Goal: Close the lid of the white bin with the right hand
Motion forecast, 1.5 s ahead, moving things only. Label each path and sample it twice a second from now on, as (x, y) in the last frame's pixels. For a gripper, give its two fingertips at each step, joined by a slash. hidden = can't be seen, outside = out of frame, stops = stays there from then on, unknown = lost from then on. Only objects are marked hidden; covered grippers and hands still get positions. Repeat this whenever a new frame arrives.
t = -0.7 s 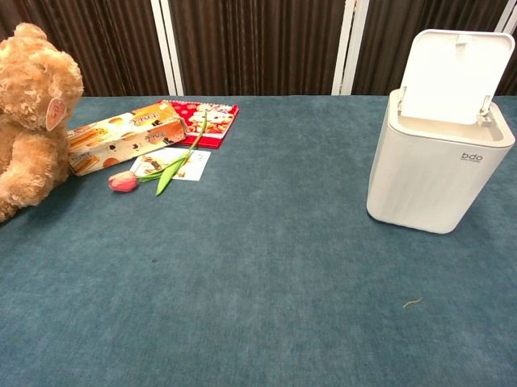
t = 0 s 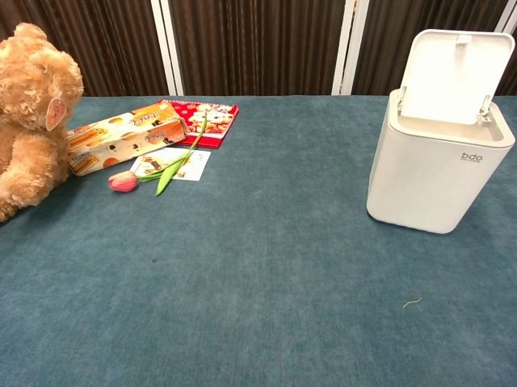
white bin lid: (455, 77) (455, 77) (456, 82) (458, 100)
black robot gripper: outside outside (475, 40)/(501, 83) (458, 91)/(513, 112)

